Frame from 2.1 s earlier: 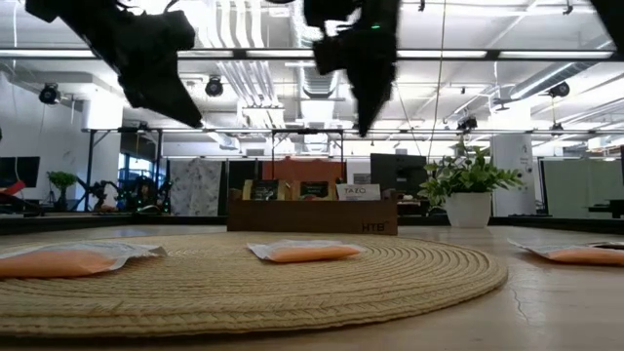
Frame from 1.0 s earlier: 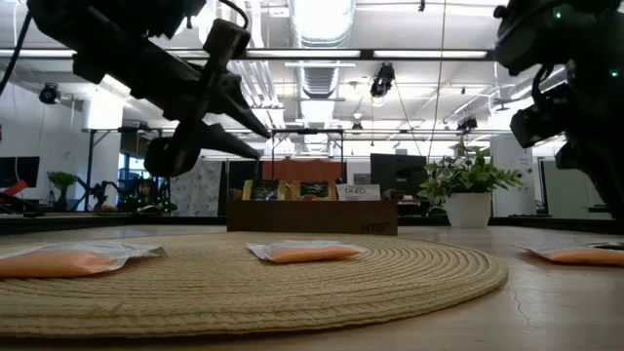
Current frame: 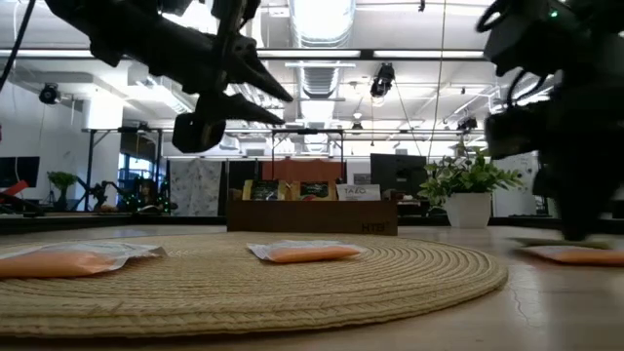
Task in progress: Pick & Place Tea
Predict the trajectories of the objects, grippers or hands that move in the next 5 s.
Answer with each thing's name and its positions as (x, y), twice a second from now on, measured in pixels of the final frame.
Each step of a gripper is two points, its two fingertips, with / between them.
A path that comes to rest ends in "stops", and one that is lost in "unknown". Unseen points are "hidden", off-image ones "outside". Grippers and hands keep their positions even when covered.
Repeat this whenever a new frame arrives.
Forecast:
green tea packet: (561, 243) (478, 242) (469, 241) (468, 241) (471, 240) (475, 240) (474, 240) (469, 239) (453, 222) (369, 193) (286, 163)
orange and white tea packet: (66, 260) (66, 260) (66, 260) (66, 260) (66, 260) (66, 260) (66, 260) (60, 260) (47, 261) stops
orange and white tea packet: (307, 252) (307, 252) (307, 252) (307, 252) (307, 252) (307, 252) (307, 252) (301, 252) (291, 252) stops
round woven placemat: (224, 279) (224, 279) (224, 279) (224, 279) (224, 279) (224, 279) (224, 279) (217, 280) (203, 283) stops
robot's left gripper: (284, 119)/(292, 100) (344, 165)/(355, 147) (443, 176)/(458, 156) (483, 229)/(504, 214) (471, 222)/(491, 211) (440, 245)/(460, 238) (435, 250)/(455, 243) (431, 251)/(450, 245) (426, 233)/(444, 227) (326, 78)/(342, 70) (218, 78)/(231, 68)
robot's right gripper: (599, 257)/(591, 261) (479, 224)/(487, 232) (503, 216)/(513, 222) (477, 218)/(486, 225) (474, 220)/(482, 226) (468, 218)/(475, 225) (460, 240)/(469, 251) (462, 237)/(467, 246) (455, 225)/(455, 225) (380, 130)/(380, 130) (294, 144)/(294, 144)

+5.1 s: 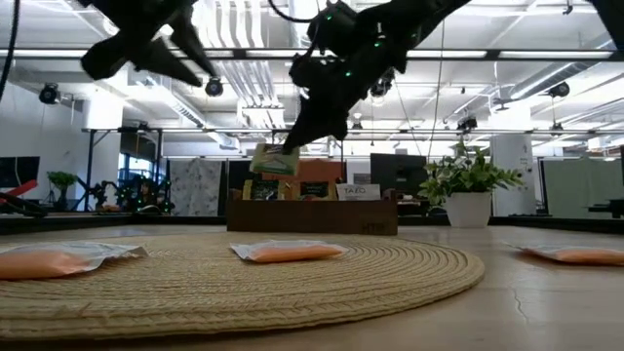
green tea packet: (275, 159) (262, 178) (263, 178) (266, 182) (265, 186) (264, 191) (263, 194) stops
robot's left gripper: (207, 81)/(219, 72) (176, 87)/(185, 76) (174, 84)/(183, 74) (174, 85)/(183, 76) (174, 85)/(183, 76) (174, 85)/(183, 76) (174, 85)/(183, 75) (176, 92)/(184, 81) (163, 116)/(167, 96) outside/(4, 110) outside/(24, 227)
robot's right gripper: (286, 147)/(287, 147) (271, 160)/(271, 160) (272, 161)/(272, 161) (277, 170)/(277, 170) (273, 165)/(273, 165) (271, 190)/(271, 190) (270, 189)/(272, 187) (278, 136)/(282, 138) (274, 116)/(280, 129) (227, 132)/(234, 154) (166, 150)/(177, 174)

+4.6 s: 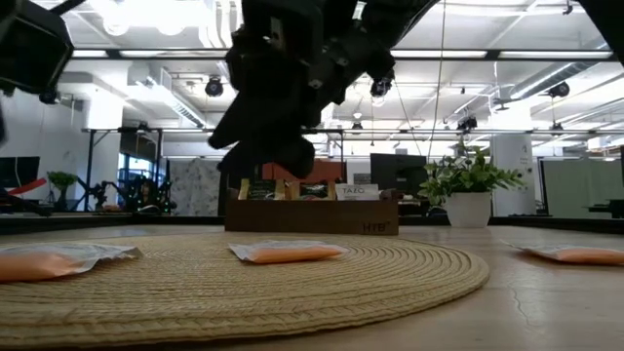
green tea packet: (261, 197) (261, 197) (261, 197) (261, 197) (262, 197) (264, 197) (270, 197) stops
orange and white tea packet: (41, 262) (41, 262) (21, 263) (35, 260) (39, 257) (60, 241) (89, 235) (110, 228) (124, 221) (158, 198) (277, 118)
orange and white tea packet: (289, 253) (289, 253) (289, 253) (289, 253) (290, 252) (295, 250) (310, 248) (322, 248) (327, 248) stops
round woven placemat: (205, 285) (205, 285) (205, 285) (205, 285) (206, 283) (211, 276) (227, 271) (239, 269) (246, 268) (252, 268) (252, 268)
robot's left gripper: outside outside/(34, 216) outside outside/(21, 160) outside outside/(18, 259) (28, 274)/(51, 256) (63, 268)/(83, 251) (76, 260)/(95, 242) (128, 154)/(145, 129) (154, 79)/(165, 58)
robot's right gripper: (218, 140)/(225, 163) (158, 157)/(168, 182) (118, 163)/(131, 190) (125, 168)/(138, 194) (125, 165)/(136, 190) (131, 179)/(142, 201) (143, 184)/(158, 211) (130, 177)/(146, 205) (134, 190)/(140, 200) (158, 173)/(158, 173) (287, 105)/(287, 105)

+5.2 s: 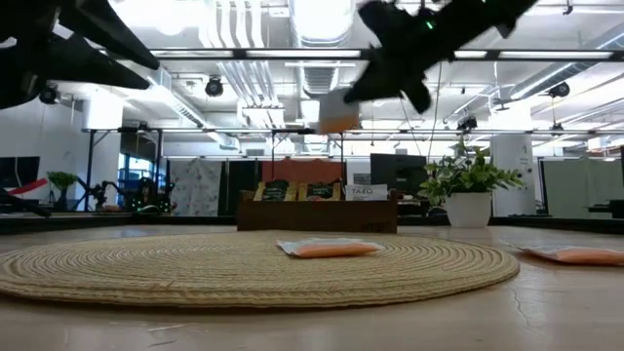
orange and white tea packet: (335, 111) (367, 164) (364, 196) (367, 197) (370, 197) (372, 198) hidden hidden hidden hidden hidden
robot's left gripper: (150, 82)/(161, 65) (140, 85)/(149, 69) (138, 87)/(146, 71) (138, 89)/(146, 73) (139, 94)/(148, 78) (167, 132)/(177, 113) (282, 191)/(295, 172) (336, 216)/(354, 199) (325, 250)/(342, 240) (325, 276)/(342, 268) (319, 282)/(335, 276)
robot's right gripper: (339, 101)/(339, 101) (370, 154)/(370, 154) (366, 192)/(366, 192) (376, 200)/(378, 200) (373, 190)/(377, 189) (360, 155)/(362, 161) (371, 184)/(371, 193) (352, 198)/(353, 211) (335, 213)/(337, 229) (328, 228)/(330, 240) (331, 220)/(330, 235)

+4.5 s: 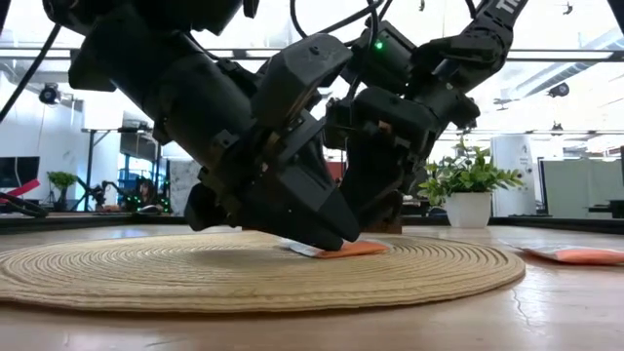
orange and white tea packet: (337, 246) (336, 241) (335, 236) (333, 231) (333, 231) (336, 219) (356, 136) (369, 160) (372, 179) (372, 184) (370, 192)
round woven placemat: (254, 270) (252, 270) (249, 269) (246, 269) (246, 269) (234, 264) stops
robot's left gripper: (325, 276)/(342, 268) (319, 282)/(335, 276) (318, 281)/(334, 275) (317, 281)/(334, 275) (318, 279)/(334, 273) (315, 242)/(331, 235) (265, 152)/(278, 145) (265, 146)/(278, 139) (264, 147)/(277, 140) (259, 155)/(272, 148) (259, 154)/(272, 148)
robot's right gripper: (328, 228)/(330, 240) (331, 220)/(330, 235) (328, 212)/(327, 220) (319, 207)/(318, 213) (322, 208)/(321, 214) (335, 220)/(335, 220) (357, 122)/(357, 122) (375, 145)/(375, 145) (375, 173)/(375, 173) (380, 177)/(380, 177) (382, 195)/(383, 195)

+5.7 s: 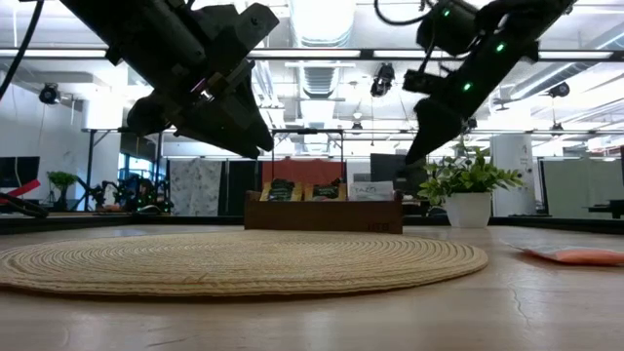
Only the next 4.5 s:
orange and white tea packet: (582, 254) (582, 254) (582, 254) (582, 254) (582, 254) (571, 248) (558, 241) (545, 233) (473, 196) (387, 151)
robot's left gripper: (259, 155)/(272, 148) (289, 154)/(301, 145) (445, 139)/(462, 118) (587, 237)/(622, 221) (594, 218)/outside (555, 264)/(586, 254) (550, 266)/(579, 256) (536, 269)/(563, 261) (420, 131)/(438, 122) (303, 89)/(315, 78)
robot's right gripper: (404, 167)/(408, 166) (518, 191)/(514, 197) (553, 205)/(552, 217) (578, 218)/(586, 233) (588, 237)/(599, 251) (595, 237)/(608, 253) (568, 231)/(578, 247) (536, 227)/(537, 229) (456, 159)/(456, 159) (399, 144)/(399, 144)

